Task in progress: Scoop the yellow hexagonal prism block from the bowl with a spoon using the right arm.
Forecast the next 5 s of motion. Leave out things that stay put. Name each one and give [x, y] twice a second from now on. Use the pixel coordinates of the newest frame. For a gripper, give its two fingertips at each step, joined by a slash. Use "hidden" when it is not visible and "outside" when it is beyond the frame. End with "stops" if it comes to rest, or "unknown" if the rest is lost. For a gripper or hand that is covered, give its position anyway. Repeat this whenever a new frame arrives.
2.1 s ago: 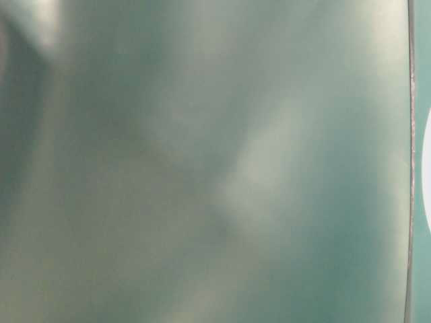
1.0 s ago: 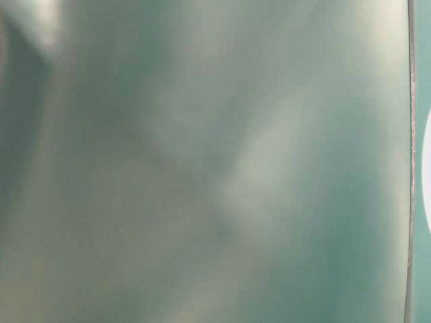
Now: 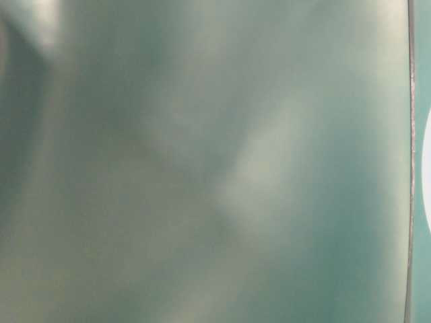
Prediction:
red plastic spoon: hidden hidden hidden hidden hidden hidden [420, 40] [399, 59] [391, 63] [392, 57] [402, 74]
white bowl: [427, 171] [427, 171] [427, 171] [427, 171] [427, 171] [427, 171] [427, 171] [427, 171] [427, 171] [427, 175] [428, 195]
robot's right gripper: outside outside outside outside outside outside outside [383, 53]/[380, 58] [417, 83]/[408, 85] outside/[430, 82] outside

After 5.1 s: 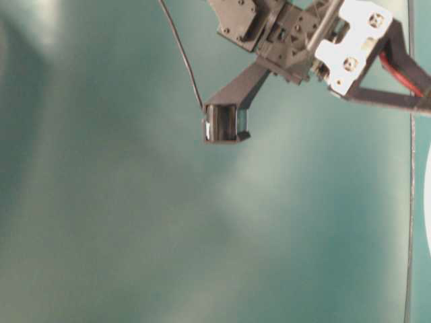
red plastic spoon: [404, 78] [394, 93] [387, 111] [382, 128] [381, 128] [390, 132] [394, 150] hidden hidden [425, 124] hidden
robot's right gripper: outside outside/[427, 122] [387, 119]/[383, 120] [395, 141]/[390, 137] [401, 140]/[393, 136] outside/[424, 143] outside/[429, 169] outside/[430, 188] outside outside outside

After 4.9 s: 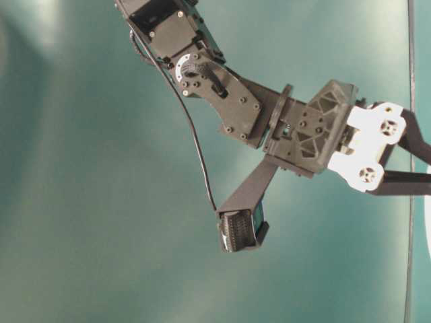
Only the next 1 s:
red plastic spoon: hidden [420, 132] [398, 174]
robot's right gripper: outside outside [402, 190]/[395, 181]

